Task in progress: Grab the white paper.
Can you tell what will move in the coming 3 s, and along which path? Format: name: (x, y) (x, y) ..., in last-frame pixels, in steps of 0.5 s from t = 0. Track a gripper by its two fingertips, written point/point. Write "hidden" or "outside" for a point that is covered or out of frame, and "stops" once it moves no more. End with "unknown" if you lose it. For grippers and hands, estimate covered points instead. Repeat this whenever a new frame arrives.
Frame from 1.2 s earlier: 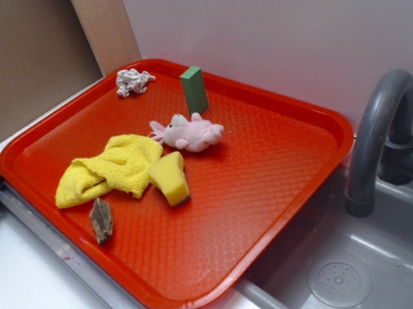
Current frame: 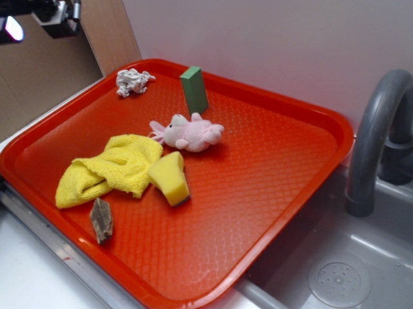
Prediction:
crumpled white paper: (133, 82) (132, 82) (131, 82) (130, 82) (116, 73) (99, 62) (89, 55)
robot's right gripper: (20, 41)/(65, 35) (75, 64)/(112, 50) (108, 80)/(143, 68) (111, 86)/(144, 75) (133, 93)/(153, 87) (127, 87)/(144, 83) (72, 53)/(91, 48)

